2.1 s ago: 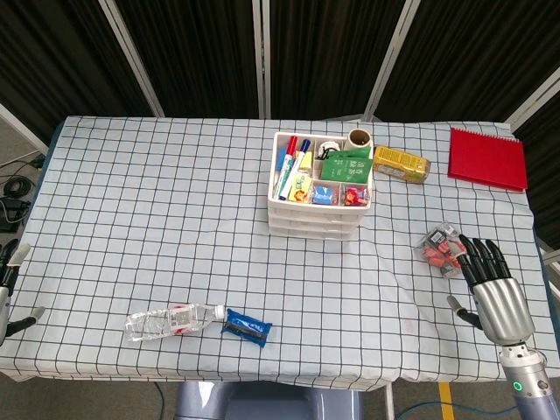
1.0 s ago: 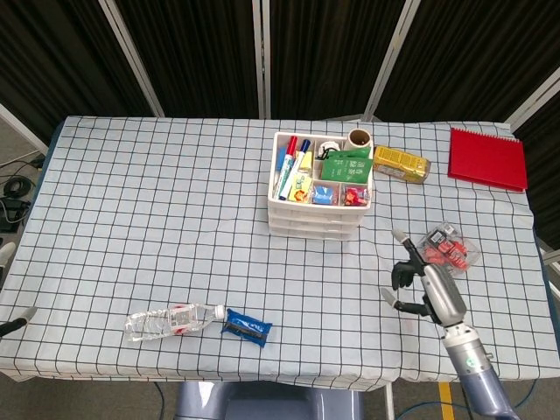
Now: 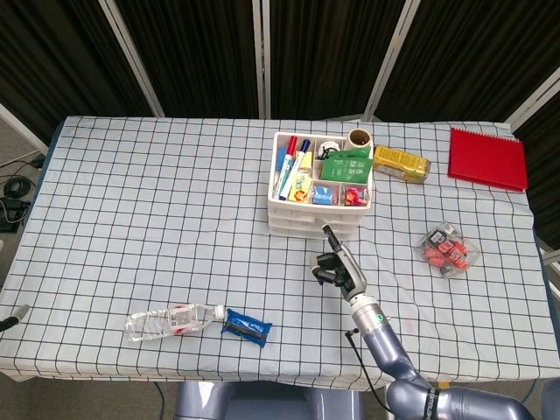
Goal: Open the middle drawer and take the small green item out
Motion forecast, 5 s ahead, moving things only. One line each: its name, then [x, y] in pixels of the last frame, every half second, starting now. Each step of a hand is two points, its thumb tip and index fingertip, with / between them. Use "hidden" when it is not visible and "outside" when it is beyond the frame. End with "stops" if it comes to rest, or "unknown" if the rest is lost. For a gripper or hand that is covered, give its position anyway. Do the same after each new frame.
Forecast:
clear plastic middle drawer: [315, 208] [315, 208] [314, 208] [312, 209] [308, 213] [304, 218] stops
right robot hand: [313, 255]/[318, 220] [305, 254]/[312, 218] [301, 252]/[306, 216] [296, 252]/[299, 217] [292, 256]/[295, 223] [289, 264]/[289, 232] [287, 274]/[291, 240] [286, 298]/[287, 251] [299, 292]/[299, 243] [313, 278]/[306, 235] [305, 270]/[298, 232]

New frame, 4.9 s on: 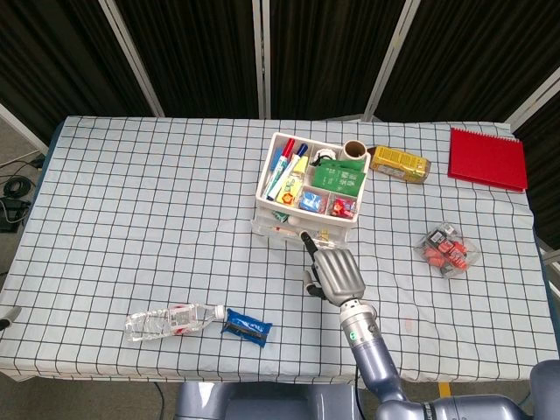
white plastic drawer organizer: [311, 191] [311, 191] [311, 191] [309, 194] [309, 196] [310, 198] [312, 201] [315, 205] stops
clear plastic middle drawer: [302, 222] [302, 222] [301, 229] [301, 235] [303, 240] [307, 243] [311, 247] [317, 252] [317, 254] [319, 260] [320, 263]
small green item: [282, 213] [282, 213] [282, 221] [281, 230] [283, 237] [286, 241] [290, 245] [295, 250] [294, 252] [295, 258] [297, 261]
right robot hand: [306, 272]/[299, 232] [300, 262]/[295, 233] [299, 262]/[293, 240] [301, 270]/[295, 250] [306, 277]/[299, 257] [313, 282]/[305, 261] [319, 283]/[313, 263] [328, 280]/[323, 263] [326, 282]/[321, 265] [328, 284]/[324, 269] [328, 287]/[323, 270]

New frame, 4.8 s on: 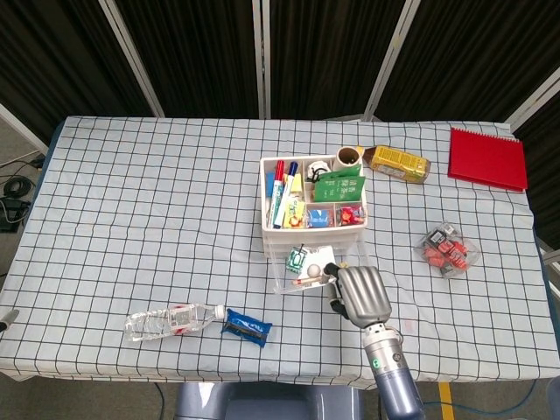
right robot hand: [331, 286]/[326, 271] [324, 287]/[318, 268] [315, 283]/[307, 255] [300, 283]/[294, 251] [297, 281]/[292, 249] [296, 282]/[292, 252] [296, 283]/[291, 253] [296, 282]/[290, 251] stops

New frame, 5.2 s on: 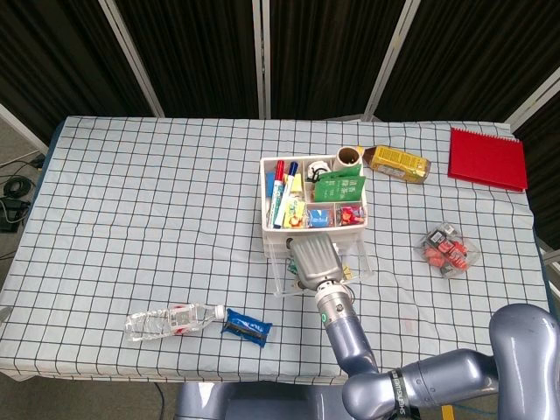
small green item: [297, 266] [299, 266] [301, 263] [316, 250] [353, 235] [413, 219] [447, 240] [447, 262] [444, 276] [401, 285] [402, 288]
left robot hand: [10, 309]/[0, 248] [10, 309]/[0, 248] [10, 310]/[0, 248] [12, 310]/[0, 248] [14, 311]/[0, 249] [16, 312]/[0, 250] [19, 313]/[0, 251] [20, 314]/[0, 251] [20, 314]/[0, 251] [20, 314]/[0, 251] [26, 316]/[3, 252]
right robot hand: [297, 278]/[292, 254] [297, 276]/[293, 255] [297, 275]/[294, 253] [314, 262]/[309, 239] [349, 247]/[346, 225] [406, 230]/[408, 209] [439, 250]/[442, 230] [440, 270]/[442, 252] [440, 284]/[441, 266] [448, 281]/[454, 245] [467, 280]/[474, 233]

